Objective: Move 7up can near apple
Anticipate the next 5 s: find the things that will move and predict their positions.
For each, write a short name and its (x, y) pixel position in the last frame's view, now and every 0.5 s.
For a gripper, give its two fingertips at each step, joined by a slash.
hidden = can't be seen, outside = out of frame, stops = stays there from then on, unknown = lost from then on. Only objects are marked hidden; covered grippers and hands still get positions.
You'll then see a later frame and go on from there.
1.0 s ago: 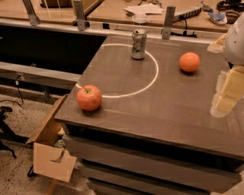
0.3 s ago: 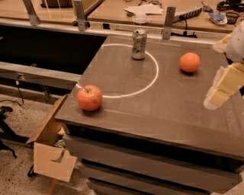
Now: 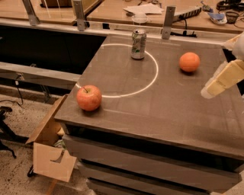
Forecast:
7up can: (139, 44) (139, 44) (139, 44) (139, 44) (139, 44) (139, 44) (139, 44) (139, 44) (137, 45) (147, 38) (153, 42)
robot gripper: (204, 94)/(223, 45) (197, 78)/(228, 38) (184, 57)/(216, 25) (180, 55)/(213, 25) (167, 50)/(200, 25) (154, 47)/(185, 25) (143, 46)/(169, 28) (132, 45)/(154, 31) (129, 43)/(137, 36) (139, 37)/(147, 29) (145, 41)/(154, 32)

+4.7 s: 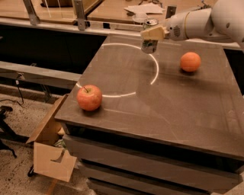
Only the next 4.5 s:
7up can: (150, 36) (155, 45) (152, 55) (146, 64) (139, 74) (130, 84) (122, 90) (117, 95) (114, 98) (114, 98)
robot gripper: (142, 35)/(151, 27) (147, 44)/(156, 34) (144, 54)/(153, 43) (136, 64)/(146, 53) (128, 75)/(140, 62) (120, 85)/(131, 72) (111, 90)/(123, 78) (104, 97)/(120, 79) (98, 105)/(125, 74) (99, 111)/(130, 69)

